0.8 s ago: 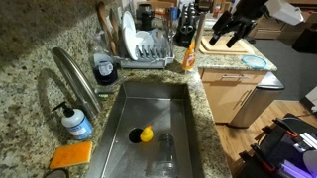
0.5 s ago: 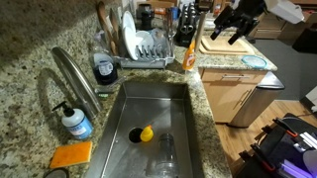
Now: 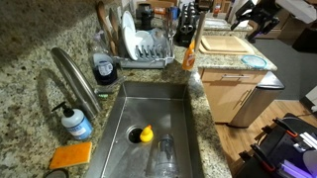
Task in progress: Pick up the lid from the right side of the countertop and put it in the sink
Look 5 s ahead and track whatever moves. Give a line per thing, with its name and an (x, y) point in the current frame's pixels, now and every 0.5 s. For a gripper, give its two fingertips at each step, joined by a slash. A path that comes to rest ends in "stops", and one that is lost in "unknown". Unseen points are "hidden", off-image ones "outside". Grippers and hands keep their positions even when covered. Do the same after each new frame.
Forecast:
gripper: (248, 38)/(232, 29) (249, 37)/(234, 26) (273, 50)/(259, 40) (272, 54)/(259, 44) (273, 66)/(262, 57) (273, 67)/(263, 58) (272, 69)/(266, 59) (271, 66)/(266, 56) (264, 69)/(259, 59) (263, 68)/(259, 58) (262, 70)/(258, 61)

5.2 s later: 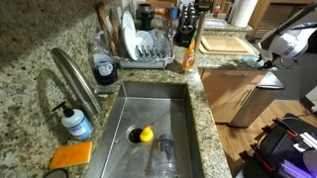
clear round lid with blue rim: (254, 62) (254, 61) (253, 61) (253, 57) (253, 45) (250, 36) (239, 35) (213, 51) (185, 73) (169, 88) (152, 102)
gripper: (261, 69)/(258, 62) (262, 68)/(260, 64) (264, 67)/(264, 66) (265, 63)/(264, 62) (272, 46)/(271, 45) (264, 34)/(264, 33) (263, 35)/(262, 34) (228, 50)/(226, 49) (207, 64)/(206, 64) (199, 71)/(198, 71) (162, 92)/(160, 92)

